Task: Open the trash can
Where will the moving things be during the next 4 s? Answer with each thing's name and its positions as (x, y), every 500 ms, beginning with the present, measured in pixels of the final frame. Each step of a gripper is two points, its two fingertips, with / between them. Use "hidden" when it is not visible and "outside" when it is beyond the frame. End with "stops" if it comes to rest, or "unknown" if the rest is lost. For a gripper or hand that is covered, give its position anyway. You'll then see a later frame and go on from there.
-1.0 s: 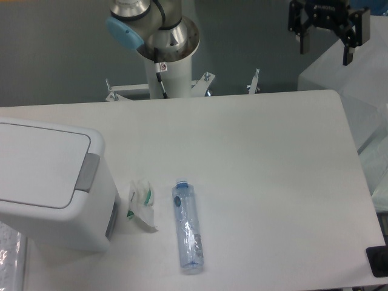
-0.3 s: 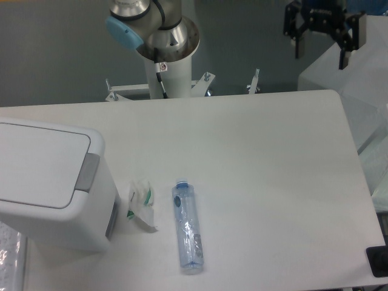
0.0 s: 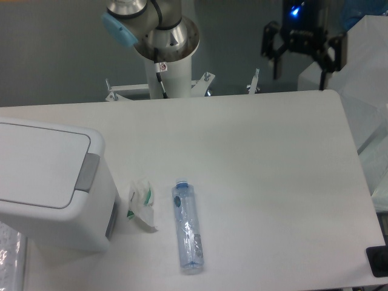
gripper: (316, 104)/(273, 93) (283, 142)/(234, 142) (236, 169)/(188, 176) (184, 188)/(135, 193) (153, 192)/(103, 195) (134, 194)/(85, 195) stops

